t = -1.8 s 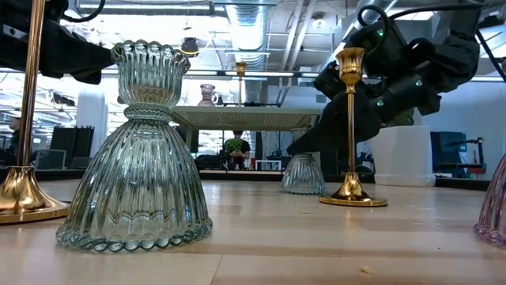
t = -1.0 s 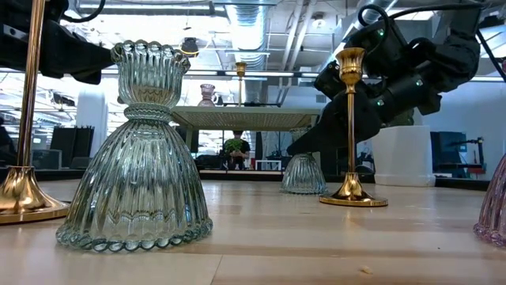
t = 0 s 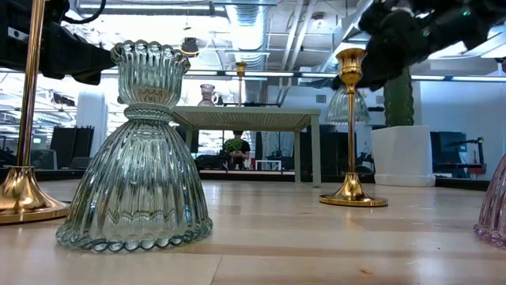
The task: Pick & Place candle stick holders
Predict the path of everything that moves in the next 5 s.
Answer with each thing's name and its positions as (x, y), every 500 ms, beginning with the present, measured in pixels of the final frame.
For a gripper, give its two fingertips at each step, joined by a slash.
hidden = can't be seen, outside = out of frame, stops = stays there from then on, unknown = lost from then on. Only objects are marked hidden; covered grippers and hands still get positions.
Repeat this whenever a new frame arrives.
green ribbed glass candle holder: (348, 97) (329, 54) (288, 70) (274, 93) (278, 101) stops
robot's right gripper: (334, 82)/(332, 86) (314, 38)/(315, 43) (274, 58)/(276, 61) (263, 88)/(266, 91) (268, 95)/(271, 97) (269, 97)/(273, 99) (270, 99)/(274, 102) (270, 99)/(276, 103) (270, 92)/(277, 97) (299, 67)/(304, 74) (355, 75)/(355, 75)

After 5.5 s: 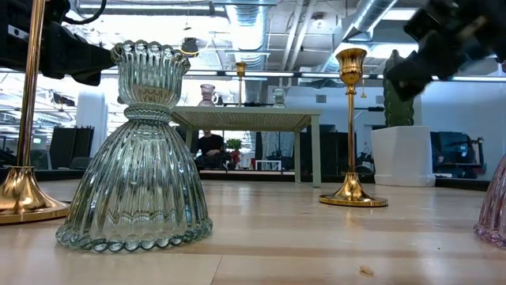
gold metal candlestick: (352, 127) (352, 127) (352, 127) (352, 127) (350, 127) (334, 107) (295, 55) (260, 46) (249, 66) (251, 75) (248, 76)
robot's right gripper: (388, 77)/(388, 77) (408, 89)/(407, 90) (389, 120)/(378, 127) (363, 147)/(346, 159) (342, 156)/(334, 161) (325, 123)/(324, 123) (279, 43)/(279, 43) (247, 54)/(247, 54) (236, 77)/(236, 77) (242, 85)/(242, 85) (240, 91)/(240, 91)

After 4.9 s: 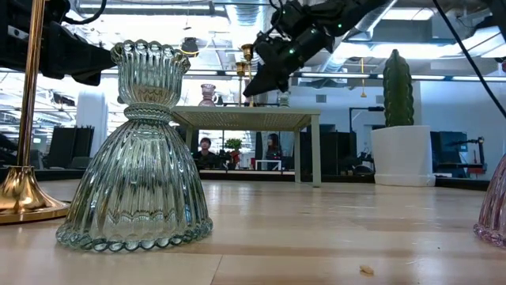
gold metal candlestick: (250, 78) (242, 68) (243, 71) (242, 76) (238, 81) stops
robot's right gripper: (243, 94)/(243, 94) (234, 81)/(234, 81) (237, 84)/(237, 84) (238, 86)/(238, 86) (229, 99)/(229, 99) (228, 98)/(231, 100) (235, 85)/(239, 90) (261, 55)/(261, 56) (296, 37)/(296, 37) (333, 35)/(333, 35) (361, 58)/(361, 58)

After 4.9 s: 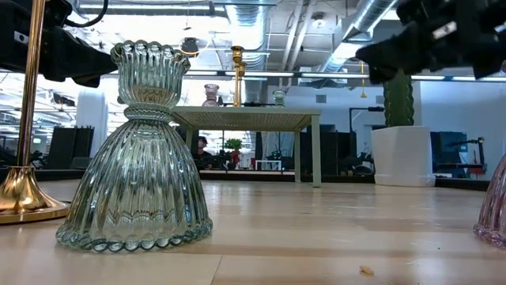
robot's left gripper: (125, 70)/(125, 70) (123, 72)/(123, 72) (50, 101)/(49, 100) (44, 107)/(43, 107) (47, 97)/(46, 97) (84, 71)/(84, 71) (83, 87)/(82, 87) (89, 98)/(89, 98) (104, 94)/(104, 94) (119, 96)/(118, 95) (119, 94)/(119, 94)
robot's right gripper: (355, 54)/(355, 54) (369, 70)/(368, 70) (370, 80)/(370, 80) (369, 73)/(369, 73) (408, 97)/(408, 97) (431, 100)/(431, 100) (423, 100)/(423, 100) (420, 101)/(420, 101) (504, 93)/(504, 93) outside outside

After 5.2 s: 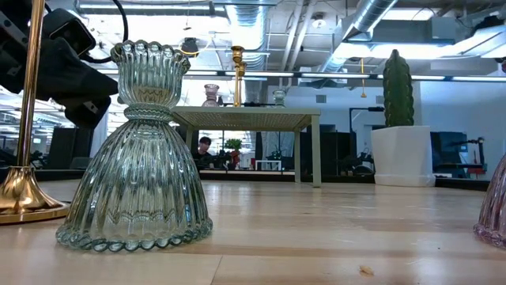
pink ribbed glass candle holder: (504, 162) (504, 162) (504, 162) (504, 162) (504, 161) (504, 158) (504, 158) (504, 158) (447, 158) (348, 159) (280, 159)
robot's right gripper: outside outside outside outside outside outside outside outside (491, 116)/(486, 117) (350, 121)/(350, 121) (265, 97)/(265, 97)

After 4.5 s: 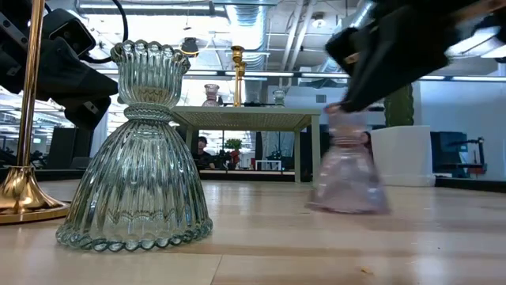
pink ribbed glass candle holder: (348, 159) (280, 159) (280, 159) (280, 159) (280, 159) (280, 159) (280, 159) (280, 159) (280, 158) stops
robot's left gripper: (119, 95)/(118, 94) (121, 96)/(121, 95) (133, 105)/(133, 105) (168, 135)/(168, 135) (226, 168)/(226, 168) (251, 135)/(251, 135) (257, 135)/(253, 132) (285, 154)/(278, 148) (303, 144)/(299, 135) stops
robot's right gripper: (350, 121)/(350, 121) (265, 97)/(265, 97) (279, 123)/(279, 123) (315, 147)/(315, 147) (339, 93)/(339, 93) (389, 85)/(389, 85) (398, 77)/(398, 77) stops

